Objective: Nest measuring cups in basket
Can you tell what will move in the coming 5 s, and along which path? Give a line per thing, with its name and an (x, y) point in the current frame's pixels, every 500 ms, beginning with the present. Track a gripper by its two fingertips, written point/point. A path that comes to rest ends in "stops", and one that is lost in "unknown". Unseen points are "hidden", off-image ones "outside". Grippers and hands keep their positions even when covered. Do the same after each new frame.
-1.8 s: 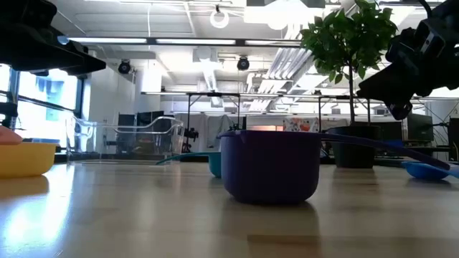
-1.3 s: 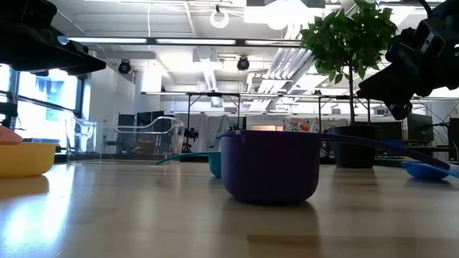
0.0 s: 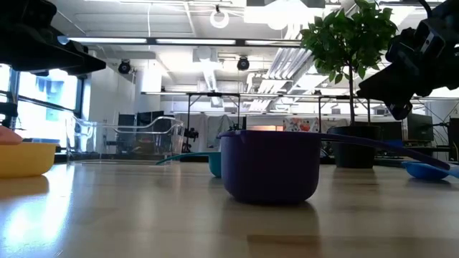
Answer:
robot's left gripper: (104, 65)/(83, 62) (104, 65)/(83, 62) (104, 66)/(83, 62) (104, 65)/(83, 62) (105, 66)/(84, 60) (106, 69)/(89, 57) (109, 72)/(96, 61) stops
robot's right gripper: (358, 89)/(356, 95) (358, 89)/(356, 95) (358, 89)/(356, 95) (358, 89)/(356, 95) (351, 80)/(351, 87) (351, 28)/(349, 37) outside outside outside outside/(257, 9) (247, 48)/(250, 54)

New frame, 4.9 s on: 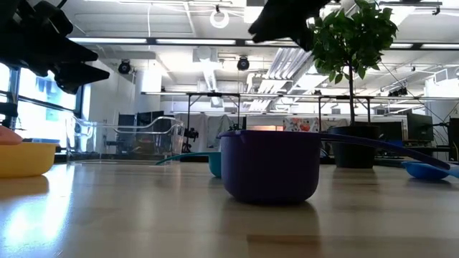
robot's left gripper: (108, 75)/(97, 59) (108, 75)/(97, 59) (109, 75)/(99, 59) (110, 77)/(101, 60) (110, 77)/(101, 60) (110, 77)/(101, 60) (110, 77)/(101, 60) (109, 77)/(101, 59) (108, 78)/(100, 57) (106, 79)/(102, 54) (89, 49)/(77, 12)
robot's right gripper: (248, 37)/(251, 44) (240, 83)/(243, 85) (241, 105)/(244, 106) (239, 120)/(243, 120) (238, 144)/(242, 144) (242, 152)/(245, 150) (244, 153)/(244, 153) (239, 145)/(239, 145) (229, 101)/(229, 101) (233, 74)/(233, 74) (231, 69)/(231, 69)

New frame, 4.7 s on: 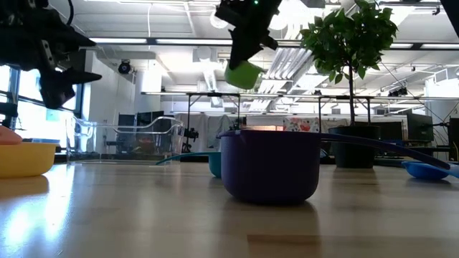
orange measuring cup: (7, 136) (7, 136) (7, 136) (7, 136) (7, 136) (7, 136) (7, 136) (9, 112) (42, 112) (76, 113) (86, 129)
robot's left gripper: (99, 76)/(92, 46) (84, 37)/outside (29, 24)/outside outside outside outside outside outside (23, 142)/(22, 141) (102, 125)/(102, 125) (97, 147)/(97, 147)

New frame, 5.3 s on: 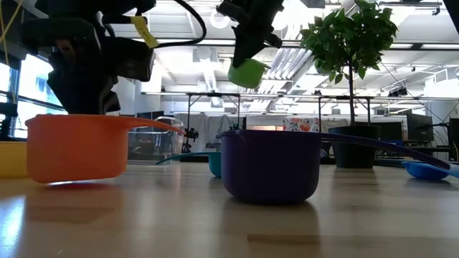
green measuring cup: (247, 72) (247, 72) (246, 71) (233, 51) (217, 24) hidden hidden hidden (130, 3) (100, 32) (86, 62)
orange measuring cup: (83, 146) (72, 154) stops
robot's left gripper: (97, 149)/(97, 149) (91, 149)/(89, 148) (87, 144)/(83, 136) (98, 77)/(98, 63) (97, 7)/outside outside outside outside outside outside outside
robot's right gripper: (234, 67)/(234, 67) (234, 67)/(234, 67) (234, 66)/(234, 66) (228, 55)/(228, 55) (203, 13)/(203, 14) outside outside outside outside (88, 22)/(88, 22) (83, 57)/(83, 57)

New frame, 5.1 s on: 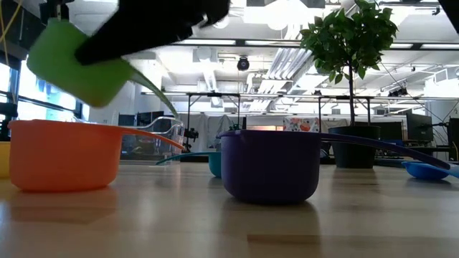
green measuring cup: (85, 66) (88, 89) (89, 96) (83, 119) (76, 148) stops
robot's right gripper: (82, 62)/(82, 62) (88, 97)/(88, 97) (89, 98)/(89, 98) (89, 99)/(88, 97) (119, 78)/(121, 79) (166, 104)/(173, 107) (227, 70)/(234, 75) (299, 98)/(301, 101) (288, 106)/(289, 110) (274, 129)/(276, 132) (272, 149)/(274, 151)

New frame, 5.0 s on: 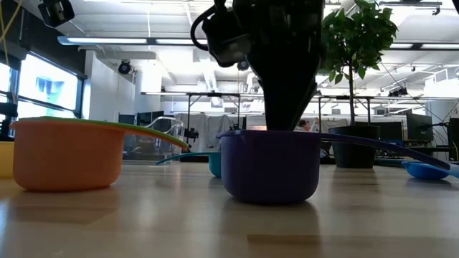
purple measuring cup: (281, 164) (269, 154) (224, 103) (166, 31) (141, 3) (122, 29) (100, 66) (94, 75) (89, 80) (92, 87) (94, 93)
robot's left gripper: outside outside outside outside outside (100, 4)/outside (102, 7)/outside stops
robot's right gripper: (272, 149)/(274, 151) (272, 150)/(272, 150) (229, 94)/(229, 94) (171, 32)/(171, 32) outside (127, 9)/(127, 9) (113, 62)/(113, 62) (109, 67)/(109, 67) (106, 77)/(106, 78) (104, 75)/(104, 75) (102, 73)/(103, 76)

